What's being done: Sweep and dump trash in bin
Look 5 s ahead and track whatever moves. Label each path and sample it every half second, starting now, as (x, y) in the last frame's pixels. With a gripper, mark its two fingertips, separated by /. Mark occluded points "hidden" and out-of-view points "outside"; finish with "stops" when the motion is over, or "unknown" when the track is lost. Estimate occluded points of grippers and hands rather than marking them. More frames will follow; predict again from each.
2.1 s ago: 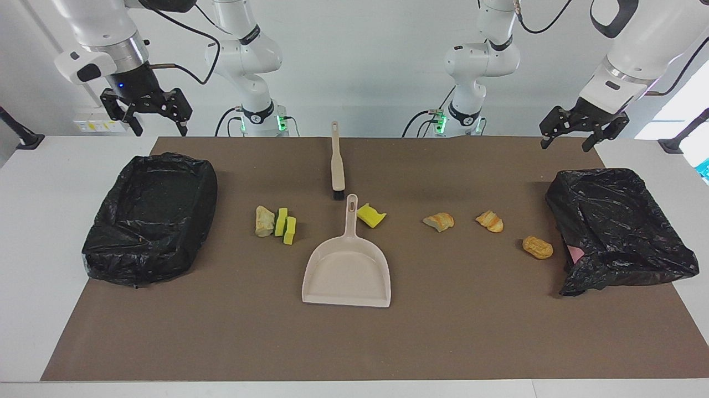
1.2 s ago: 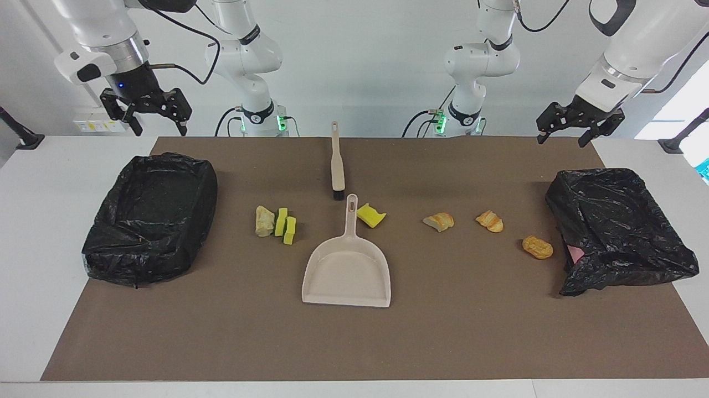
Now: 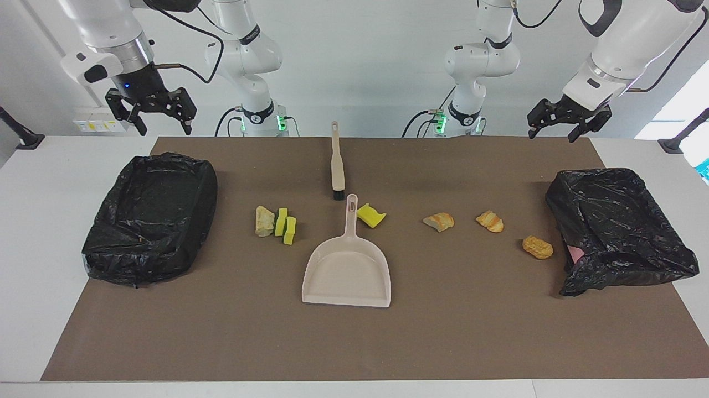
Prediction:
beige dustpan: (347, 266) (347, 266) (347, 266) (347, 266) (347, 266) (347, 266) (352, 267) (336, 261) (306, 246) (287, 228) (297, 217)
beige hand brush: (337, 166) (337, 166) (337, 166) (337, 166) hidden hidden hidden hidden (335, 165) (348, 165) (388, 174)
robot's left gripper: (533, 136)/(570, 139) (503, 141)/(539, 146) (471, 156)/(505, 162) (432, 167)/(462, 173) (384, 163)/(411, 167) (349, 147)/(374, 152) (331, 139)/(356, 145) (320, 146)/(345, 150) (328, 149)/(341, 151) (339, 144)/(346, 144) (375, 155)/(382, 154)
robot's right gripper: (147, 133)/(188, 132) (195, 145)/(234, 143) (242, 179)/(279, 176) (306, 204)/(339, 204) (329, 219)/(359, 220) (340, 217)/(364, 217) (345, 219)/(355, 219) (322, 220)/(332, 216) (261, 205)/(270, 198) (225, 208)/(231, 199) (249, 207)/(251, 197)

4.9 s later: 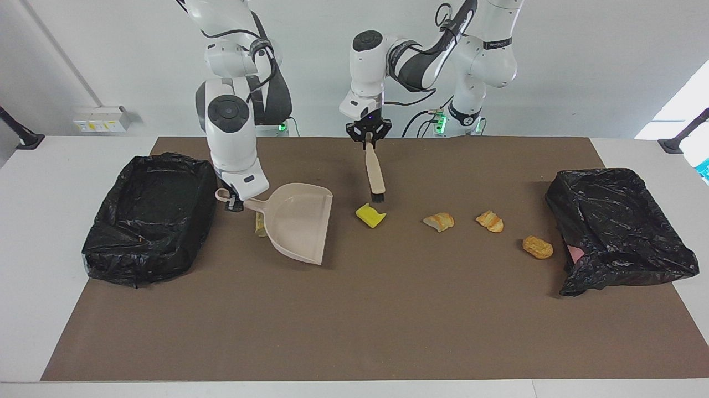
beige dustpan: (292, 219) (312, 209) (330, 210) (340, 211) (342, 211) (348, 212) stops
beige hand brush: (373, 168) (433, 194) (499, 207) (547, 219) (542, 223) (492, 219) (435, 206) (382, 190) (383, 187) (403, 191) (416, 191)
yellow sponge piece: (371, 216) (371, 216) (375, 216) (384, 219) (386, 219) (390, 221) (376, 219) (342, 216) stops
bread piece: (439, 221) (439, 221) (439, 221) (439, 221) (439, 221) (435, 221) (402, 218) (354, 202) (347, 198) stops
striped bread piece: (490, 221) (490, 221) (490, 221) (490, 221) (488, 220) (473, 215) (421, 202) (381, 189) stops
golden oval bread piece: (537, 247) (537, 247) (537, 247) (536, 246) (525, 244) (476, 236) (418, 225) (363, 210) (355, 209) stops
robot's left gripper: (364, 149)/(372, 148) (414, 173)/(421, 170) (478, 190)/(486, 186) (531, 200)/(539, 198) (533, 200)/(541, 200) (489, 196)/(497, 197) (435, 187)/(443, 188) (380, 171)/(387, 173) (366, 166)/(373, 167) (378, 170)/(386, 170) (409, 168)/(416, 166)
robot's right gripper: (240, 209)/(243, 199) (264, 204)/(266, 194) (284, 204)/(286, 195) (296, 202)/(298, 194) (297, 202)/(300, 194) stops

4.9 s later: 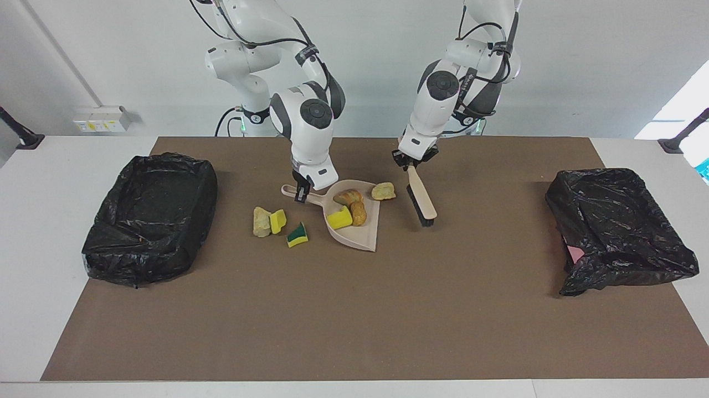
beige dustpan: (348, 212) (348, 212) (348, 212) (348, 212) (342, 214) (333, 217) (287, 209) (195, 189) (130, 173) (124, 173) (120, 170)
beige hand brush: (419, 192) (406, 188) (381, 179) (377, 182) (390, 188) (403, 192) (397, 187) (372, 167) stops
yellow sponge piece: (339, 218) (339, 218) (341, 221) (341, 221) (335, 223) (323, 226) (272, 219) (177, 198) (119, 183) (133, 190) (143, 193)
bread piece: (347, 197) (347, 197) (343, 202) (341, 202) (336, 204) (327, 207) (282, 197) (195, 176) (138, 164) (155, 177) (167, 184)
striped bread piece: (383, 191) (383, 191) (365, 191) (360, 191) (358, 194) (351, 197) (310, 189) (227, 170) (173, 161) (187, 169) (196, 174)
golden oval bread piece: (358, 212) (358, 212) (358, 212) (358, 212) (352, 214) (343, 218) (297, 211) (207, 192) (151, 181) (169, 193) (181, 200)
robot's left gripper: (405, 169)/(412, 168) (395, 168)/(402, 167) (370, 160)/(378, 160) (367, 163)/(374, 163) (390, 174)/(397, 173) (397, 176)/(404, 174) (384, 170)/(391, 169) (361, 150)/(368, 149) (360, 160)/(380, 157) (386, 183)/(413, 181) (438, 204)/(468, 204)
robot's right gripper: (302, 203)/(304, 195) (302, 203)/(304, 195) (301, 203)/(304, 195) (301, 203)/(304, 195) (301, 203)/(304, 195) (295, 205)/(298, 197) (232, 188)/(238, 180) (139, 166)/(147, 158) (62, 142)/(71, 133) (61, 151)/(67, 142) (56, 144)/(60, 134)

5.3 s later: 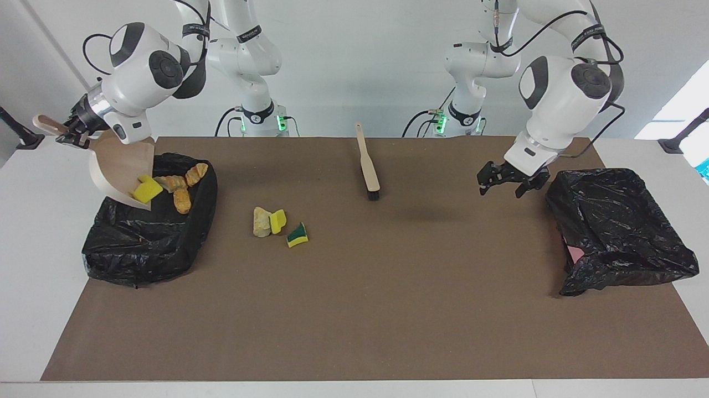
beige dustpan: (117, 166) (135, 147) (172, 140) (259, 182) (328, 230) (365, 269) (384, 280) stops
yellow sponge piece: (146, 190) (148, 197) (148, 205) stops
robot's left gripper: (481, 194)/(514, 196) (522, 173)/(557, 177) (537, 155)/(573, 157) (538, 152)/(576, 153) stops
robot's right gripper: (60, 141)/(63, 130) (56, 118)/(59, 107) (127, 101)/(132, 93) (214, 138)/(224, 134) (304, 179)/(314, 177) (365, 216)/(376, 215) (370, 230)/(383, 229) (355, 197)/(387, 195) (345, 147)/(373, 143) (346, 143)/(371, 136) (347, 144)/(371, 137)

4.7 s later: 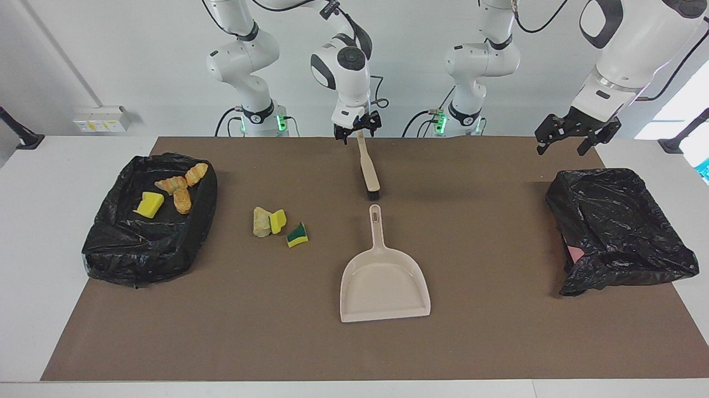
beige dustpan: (383, 281) (383, 281) (383, 281) (383, 281) (383, 281) (383, 281) (383, 281) (383, 280) (393, 280) (412, 268) (434, 247)
beige hand brush: (368, 167) (368, 167) (369, 166) (367, 165) (350, 163) (275, 172) (241, 191) (253, 199) (263, 198) stops
yellow-green sponge piece: (277, 221) (277, 221) (277, 221) (277, 221) (277, 221) (277, 221) (277, 221) (286, 220) (296, 218) stops
pale bread chunk: (261, 222) (261, 222) (261, 222) (261, 222) (261, 222) (261, 222) (261, 222) (270, 221) (280, 219) stops
robot's left gripper: (542, 152)/(580, 152) (542, 152)/(580, 152) (542, 152)/(580, 152) (541, 152)/(579, 152) (491, 166)/(529, 168) (409, 206)/(443, 207) (376, 221)/(408, 222) (370, 228)/(390, 229) (382, 230)/(392, 230) (433, 211)/(444, 215) (478, 203)/(485, 212)
robot's right gripper: (347, 143)/(371, 135) (346, 145)/(370, 138) (352, 146)/(365, 142) (357, 146)/(364, 144) (339, 137)/(347, 136) (282, 142)/(290, 141) (241, 160)/(249, 161) (246, 174)/(253, 174) (274, 169)/(282, 169) (253, 154)/(262, 155) (261, 162)/(269, 163)

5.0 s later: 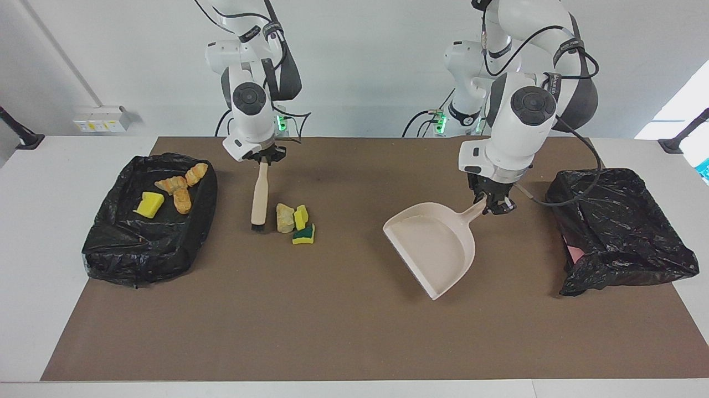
beige dustpan: (435, 245) (419, 230) (394, 225) (379, 222) (376, 223) (387, 228) (412, 229) (444, 226) (496, 214) (532, 196) (569, 198)
beige hand brush: (260, 193) (271, 200) (291, 204) (320, 202) (346, 191) (312, 186) (325, 169) (342, 166) stops
yellow-green sponge piece: (300, 217) (300, 217) (319, 221) (356, 220) (383, 221) (398, 226) (423, 226) (454, 224) (505, 214) (540, 197) (578, 195)
yellow-green sponge piece: (302, 234) (302, 234) (318, 241) (337, 242) (358, 245) (373, 250) (399, 252) (432, 250) (488, 238) (525, 220) (570, 221)
pale bread chunk: (285, 218) (286, 218) (304, 221) (337, 220) (360, 219) (376, 222) (398, 222) (426, 217) (481, 205) (519, 187) (555, 189)
robot's left gripper: (479, 204)/(486, 212) (470, 209)/(473, 219) (439, 203)/(443, 211) (423, 200)/(426, 208) (421, 205)/(423, 213) (434, 212)/(437, 219) (463, 212)/(466, 221) (497, 211)/(501, 221) (553, 204)/(558, 214) (586, 187)/(592, 196) (623, 178)/(631, 187)
robot's right gripper: (262, 163)/(270, 163) (272, 169)/(280, 169) (289, 175)/(297, 175) (319, 175)/(327, 174) (348, 164)/(355, 162) (299, 159)/(307, 157) (325, 139)/(333, 139) (336, 140)/(343, 140) (338, 143)/(345, 142) (339, 145)/(353, 144) (316, 160)/(344, 159)

